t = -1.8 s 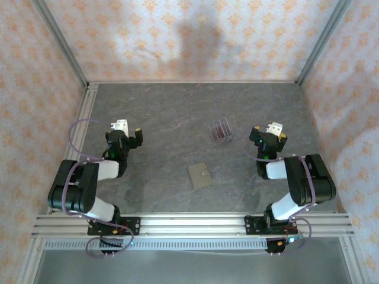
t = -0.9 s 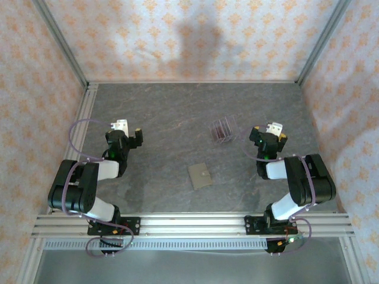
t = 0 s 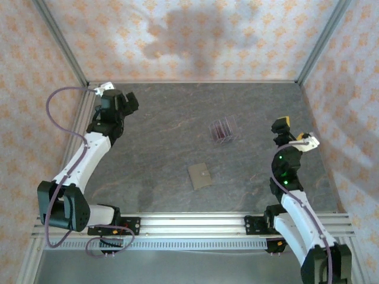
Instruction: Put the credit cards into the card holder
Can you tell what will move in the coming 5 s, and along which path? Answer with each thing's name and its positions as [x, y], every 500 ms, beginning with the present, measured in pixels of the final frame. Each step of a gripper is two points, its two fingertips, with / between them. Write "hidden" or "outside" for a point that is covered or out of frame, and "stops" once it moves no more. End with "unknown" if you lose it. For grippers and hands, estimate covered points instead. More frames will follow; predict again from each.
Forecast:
robot's left gripper: [107, 106]/[129, 97] [146, 129]/[162, 124] [179, 155]/[183, 154] [189, 166]/[191, 166] [190, 167]/[193, 167] stops
robot's right gripper: [287, 118]/[301, 133] [260, 118]/[278, 131] [215, 156]/[224, 156] [202, 167]/[208, 166] [199, 170]/[206, 169] [203, 173]/[210, 172] [202, 175]/[210, 173] [202, 174]/[208, 172] [205, 172]/[206, 172] [206, 172]/[206, 172] [208, 169]/[208, 169]

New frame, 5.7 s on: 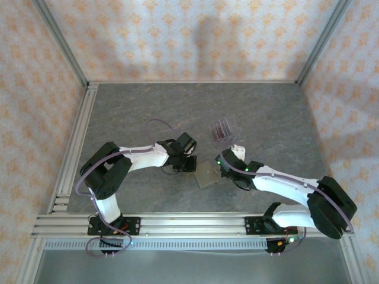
beige card holder wallet: [206, 175] [206, 175] [206, 175] [206, 175] [206, 175] [206, 175] [210, 174] [216, 172] stops
robot's left gripper: [192, 168]/[193, 168] [192, 168]/[194, 168] [192, 168]/[193, 168] [192, 168]/[193, 168] [192, 168]/[193, 168] [192, 168]/[193, 168] [192, 168]/[194, 168] [190, 163]/[192, 163] [194, 166]/[195, 166] [201, 167]/[202, 167] [203, 168]/[204, 168]
robot's right gripper: [227, 166]/[231, 167] [213, 163]/[213, 163] [209, 168]/[215, 168] [206, 171]/[213, 171] [205, 170]/[214, 171] [207, 170]/[212, 170] [209, 167]/[210, 167] [219, 163]/[219, 163] [222, 159]/[222, 159] [217, 160]/[220, 160] [211, 161]/[215, 161]

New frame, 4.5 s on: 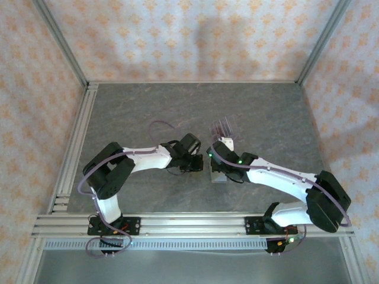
beige card holder wallet: [219, 170] [217, 170] [216, 170] [209, 170] [204, 170] [204, 169] [202, 169] [200, 170] [199, 171] stops
robot's left gripper: [201, 167]/[202, 167] [203, 168]/[204, 168] [194, 166]/[195, 166] [175, 164]/[177, 163] [166, 161]/[171, 160] [164, 159]/[172, 157] [182, 153]/[188, 152] [191, 165]/[194, 165] [187, 170]/[191, 170] stops
robot's right gripper: [218, 160]/[220, 160] [211, 161]/[215, 161] [205, 162]/[209, 162] [193, 167]/[202, 167] [182, 169]/[196, 168] [181, 166]/[197, 164] [199, 153]/[207, 153] [207, 159]/[213, 159] [204, 159]/[211, 158] [199, 158]/[207, 157] [199, 159]/[207, 158]

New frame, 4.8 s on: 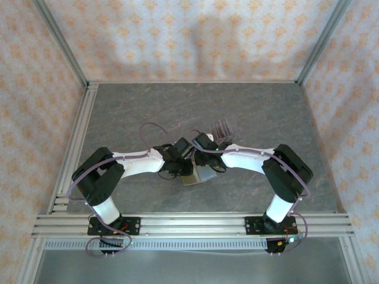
beige card holder wallet: [197, 172] [197, 173] [197, 173] [197, 173] [200, 173] [203, 173] stops
robot's left gripper: [187, 171]/[190, 171] [186, 171]/[190, 171] [186, 172]/[189, 172] [186, 172]/[190, 172] [189, 164]/[194, 164] [192, 164]/[198, 164] [191, 172]/[195, 172] stops
robot's right gripper: [199, 158]/[207, 157] [200, 160]/[207, 159] [203, 159]/[205, 159] [201, 160]/[201, 160] [209, 162]/[209, 162] [221, 166]/[221, 166] [222, 165]/[222, 165] [214, 159]/[220, 159] [211, 167]/[218, 167] [211, 167]/[218, 167] [210, 167]/[210, 167]

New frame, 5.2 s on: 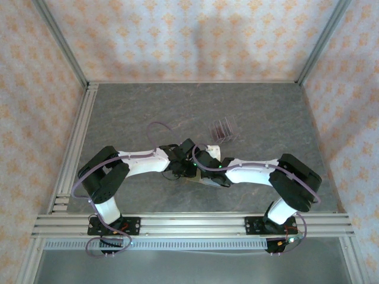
robot's right gripper: [210, 167]/[210, 167] [209, 169]/[209, 168] [207, 169]/[209, 168] [205, 168]/[208, 168] [203, 167]/[206, 167] [200, 165]/[204, 164] [196, 160]/[202, 160] [194, 157]/[202, 157] [206, 161]/[207, 161] [210, 161]/[210, 161] [208, 162]/[208, 162]

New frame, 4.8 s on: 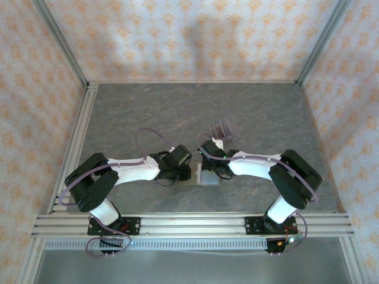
robot's right gripper: [210, 162]/[210, 162] [202, 163]/[202, 163] [194, 162]/[195, 162] [188, 157]/[190, 157] [184, 153]/[185, 153] [203, 158]/[207, 159] [211, 169]/[218, 170] [209, 173]/[216, 173] [208, 169]/[214, 169] [206, 168]/[212, 168] [206, 167]/[212, 167]

